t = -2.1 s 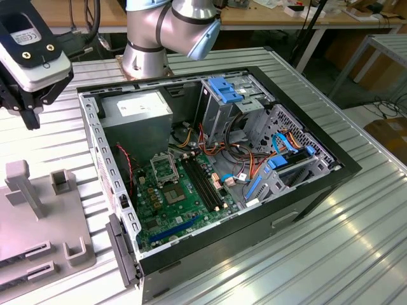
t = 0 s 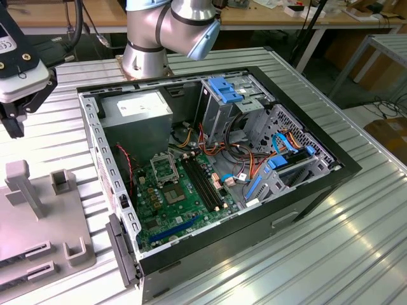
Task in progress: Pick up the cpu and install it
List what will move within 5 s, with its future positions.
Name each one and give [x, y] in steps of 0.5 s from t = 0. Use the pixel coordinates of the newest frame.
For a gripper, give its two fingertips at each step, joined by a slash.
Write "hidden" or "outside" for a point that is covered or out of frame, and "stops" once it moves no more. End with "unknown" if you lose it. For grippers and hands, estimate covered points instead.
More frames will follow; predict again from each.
gripper: [19, 132]/[18, 132] [17, 132]/[17, 132] [15, 133]/[15, 133] [13, 133]/[13, 133] [11, 133]/[11, 134] [9, 134]/[9, 134] [7, 134]/[7, 134] [6, 135]/[5, 135] [3, 135]/[3, 135] [0, 135]/outside outside

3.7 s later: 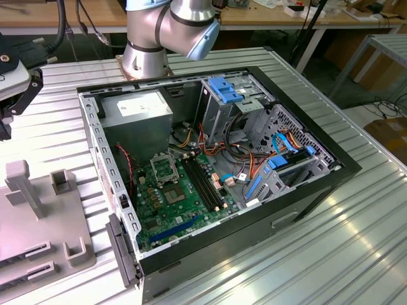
gripper: [5, 135]/[4, 135] [2, 135]/[2, 135] outside outside outside outside outside outside outside outside outside

